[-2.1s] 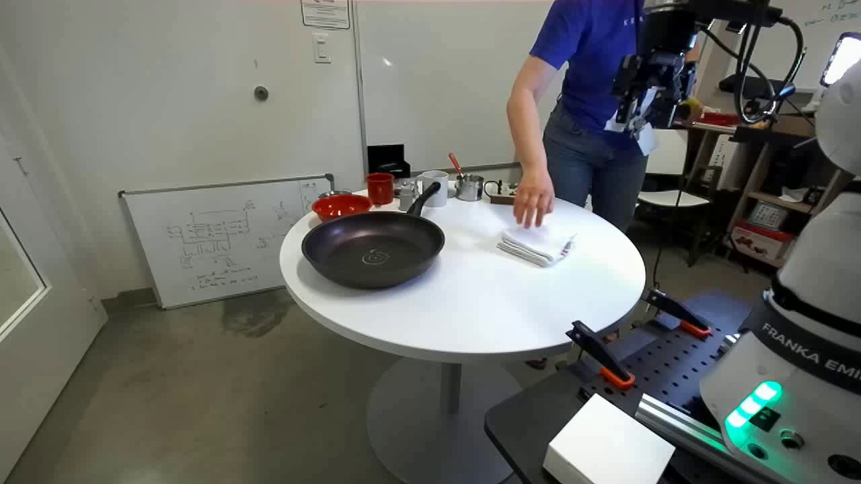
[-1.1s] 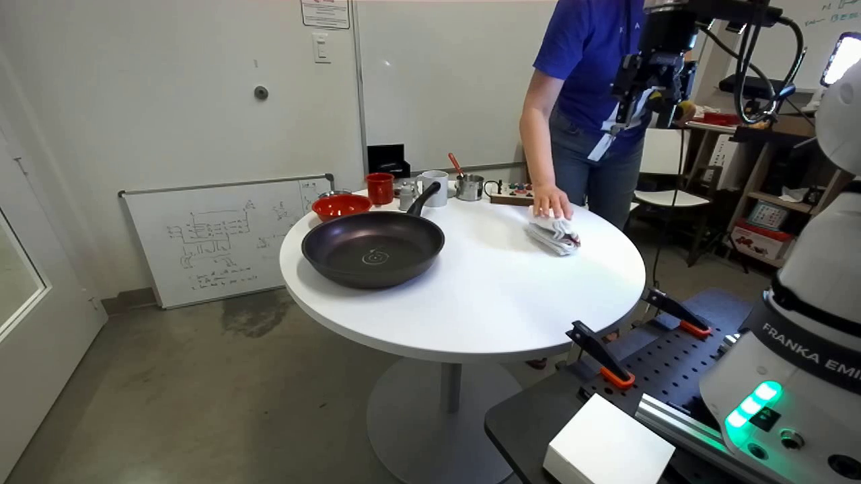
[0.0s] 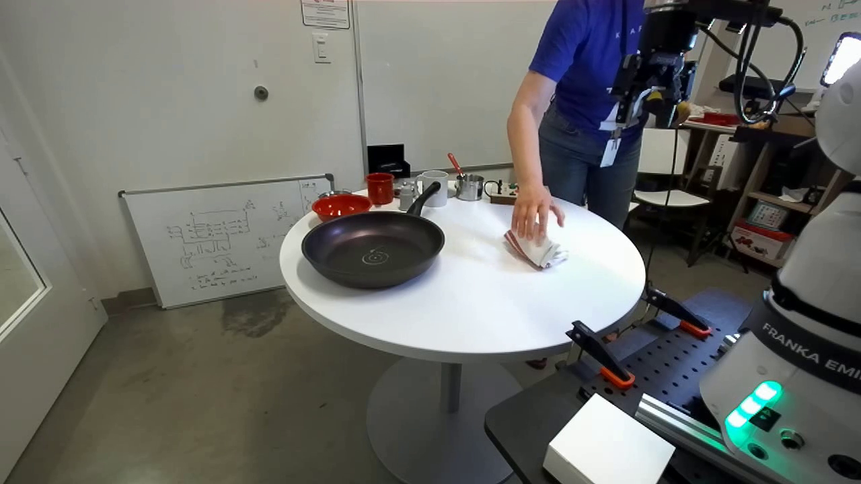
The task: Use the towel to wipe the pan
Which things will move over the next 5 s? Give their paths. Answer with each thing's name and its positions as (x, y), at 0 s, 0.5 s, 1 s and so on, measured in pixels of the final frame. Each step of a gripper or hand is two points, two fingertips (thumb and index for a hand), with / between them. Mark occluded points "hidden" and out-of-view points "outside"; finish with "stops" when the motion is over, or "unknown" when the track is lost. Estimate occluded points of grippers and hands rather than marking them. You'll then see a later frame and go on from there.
black frying pan: (374, 246) (374, 246) (374, 246) (374, 246) (386, 244) (425, 236) (441, 231) stops
person's hand: (562, 226)/(541, 243) (543, 232)/(535, 243) (550, 237)/(541, 244) (525, 234)/(509, 235) (462, 212)/(431, 201) (479, 204)/(463, 200) (542, 183)/(530, 183) (635, 154)/(627, 161) (671, 164)/(663, 172) (707, 174)/(699, 183) (714, 175)/(706, 185)
gripper: (661, 127)/(624, 127) (661, 127)/(624, 127) (661, 127)/(624, 127) (661, 127)/(624, 127) (661, 127)/(624, 127) (661, 127)/(624, 127) (661, 127)/(624, 127) (641, 132)/(605, 132) (566, 156)/(536, 165) (556, 189)/(531, 209) (570, 202)/(544, 226)

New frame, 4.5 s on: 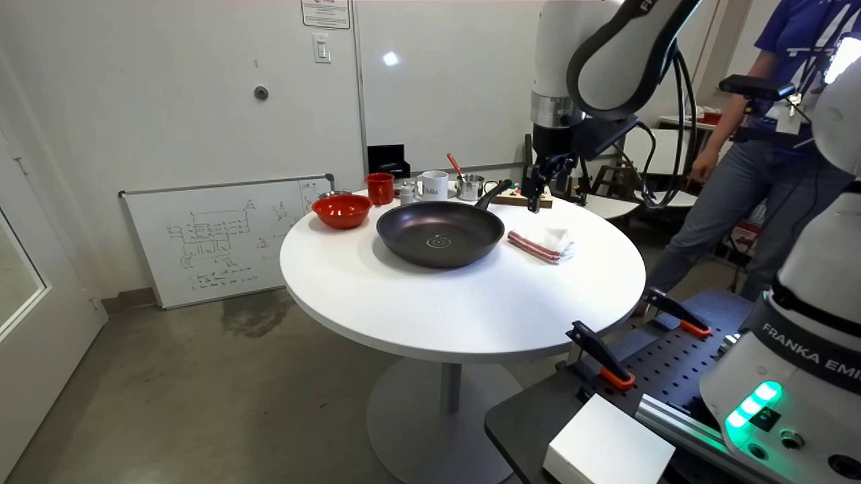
gripper: (557, 190)/(532, 210) (570, 204)/(544, 228) (555, 216)/(525, 236) (555, 218)/(526, 238) (555, 218)/(527, 240) (557, 233)/(530, 255) (560, 237)/(532, 258) (566, 235)/(539, 253) (556, 242)/(544, 250) (551, 242)/(546, 244) (539, 243)/(534, 244)

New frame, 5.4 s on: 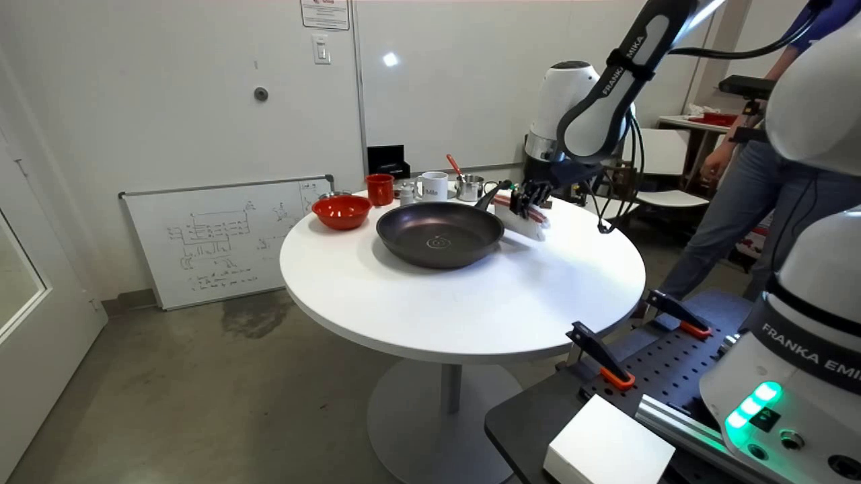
white towel with red stripes: (522, 218) (518, 199) (500, 207) (478, 192) (479, 193) (468, 221) (457, 228) (456, 236) (441, 241) (429, 244) (417, 246)
gripper: (528, 218)/(523, 220) (525, 198)/(521, 200) (507, 211)/(502, 212) (485, 198)/(480, 199) (483, 196)/(480, 198) (472, 229)/(469, 231) (467, 235)/(464, 237) (464, 245)/(462, 249) (449, 254)/(447, 257) (439, 260)/(437, 263) (423, 260)/(421, 263)

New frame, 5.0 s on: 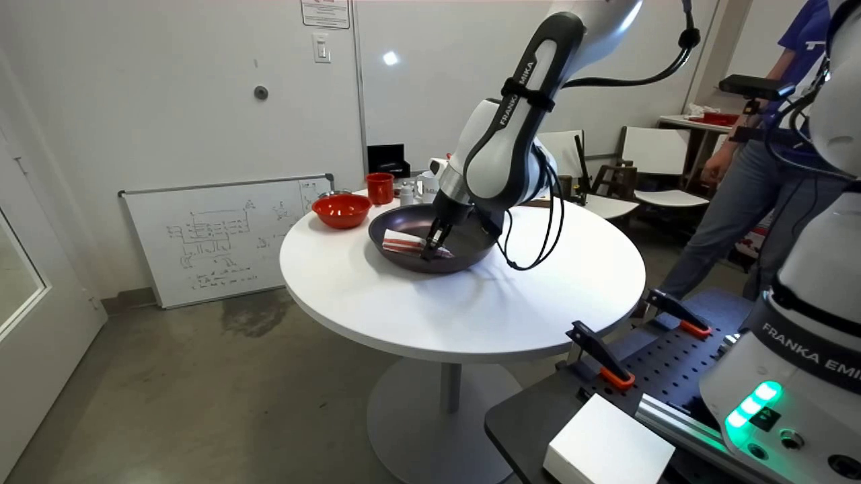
white towel with red stripes: (417, 246) (402, 250) (401, 254) (398, 254) (393, 246) (396, 238) (407, 228) (419, 219) (434, 216) (446, 216) (454, 224)
gripper: (423, 260)/(421, 263) (408, 266)/(406, 269) (409, 270)/(408, 272) (407, 270)/(405, 272) (400, 264)/(398, 265) (401, 245)/(399, 246) (411, 232)/(409, 234) (429, 225)/(427, 226) (443, 222)/(440, 224) (456, 219)/(454, 221) (465, 227)/(462, 229)

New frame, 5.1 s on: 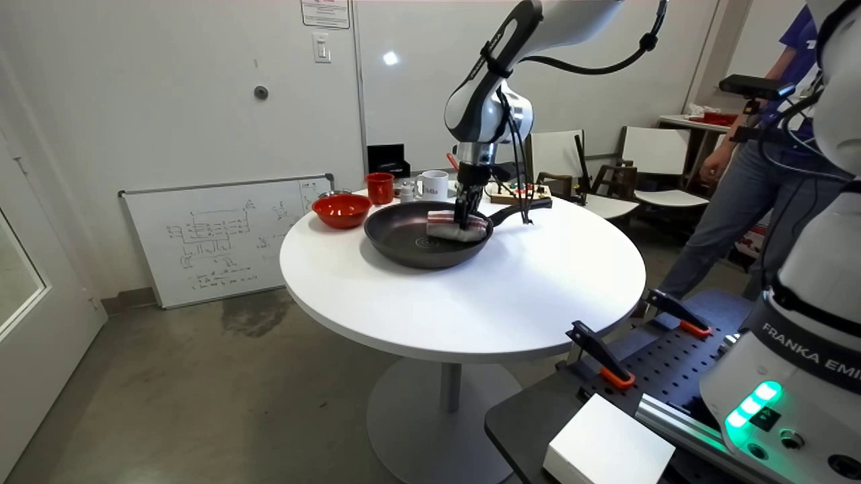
white towel with red stripes: (456, 226) (447, 232) (431, 231) (415, 230) (398, 229) (417, 219) (439, 215) (447, 224) (417, 237) (422, 233) (443, 225)
gripper: (466, 232)/(464, 234) (457, 239)/(455, 241) (433, 251)/(432, 253) (407, 249)/(405, 252) (406, 236)/(405, 238) (426, 224)/(424, 227) (447, 221)/(445, 223) (456, 231)/(454, 232) (426, 247)/(425, 249) (429, 239)/(428, 242) (452, 228)/(451, 231)

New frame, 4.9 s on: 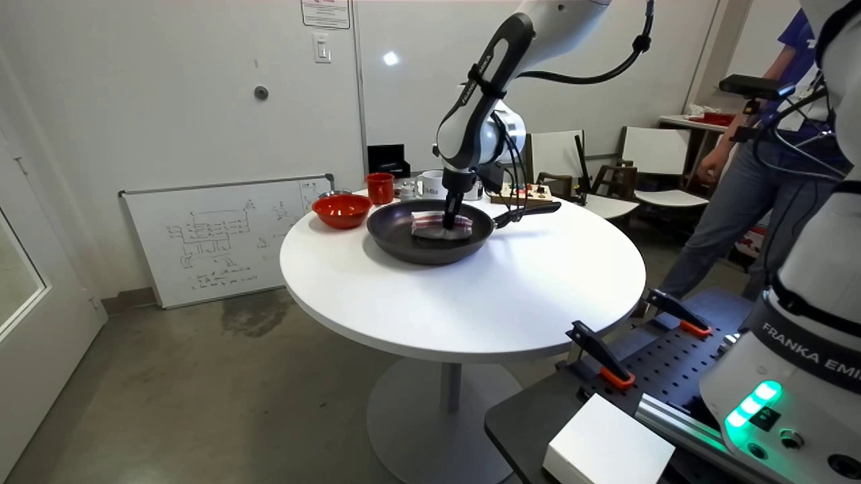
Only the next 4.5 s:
white towel with red stripes: (441, 226) (448, 222) (455, 210) (465, 183) (492, 148) (520, 148) (530, 164) (522, 179) (517, 190) (519, 199)
gripper: (449, 229)/(448, 232) (456, 226)/(455, 229) (465, 211)/(463, 215) (473, 184)/(471, 187) (498, 133)/(496, 136) (537, 139)/(534, 143) (541, 164)/(538, 168) (527, 178)/(524, 182) (526, 183)/(517, 192) (536, 173)/(516, 194)

